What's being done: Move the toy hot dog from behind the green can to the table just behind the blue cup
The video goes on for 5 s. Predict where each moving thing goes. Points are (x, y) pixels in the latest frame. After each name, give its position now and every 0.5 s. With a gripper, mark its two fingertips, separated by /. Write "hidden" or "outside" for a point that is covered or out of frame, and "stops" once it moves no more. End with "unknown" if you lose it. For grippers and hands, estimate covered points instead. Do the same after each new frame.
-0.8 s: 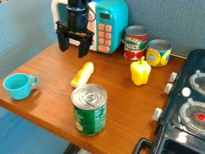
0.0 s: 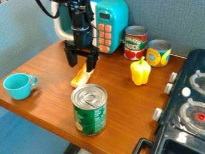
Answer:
toy hot dog: (83, 75) (82, 75) (82, 76) (75, 67) (62, 58) (47, 56) (42, 58) (43, 61) (44, 62) (46, 62) (46, 62)
black robot gripper: (73, 67)/(89, 72) (73, 74)/(90, 78) (75, 77)/(90, 82) (69, 68)/(82, 73) (57, 59)/(70, 64) (41, 57)/(54, 62) (36, 59)/(49, 64) (37, 62)/(50, 67) (42, 55)/(56, 61) (49, 46)/(63, 53) (52, 41)/(68, 48)

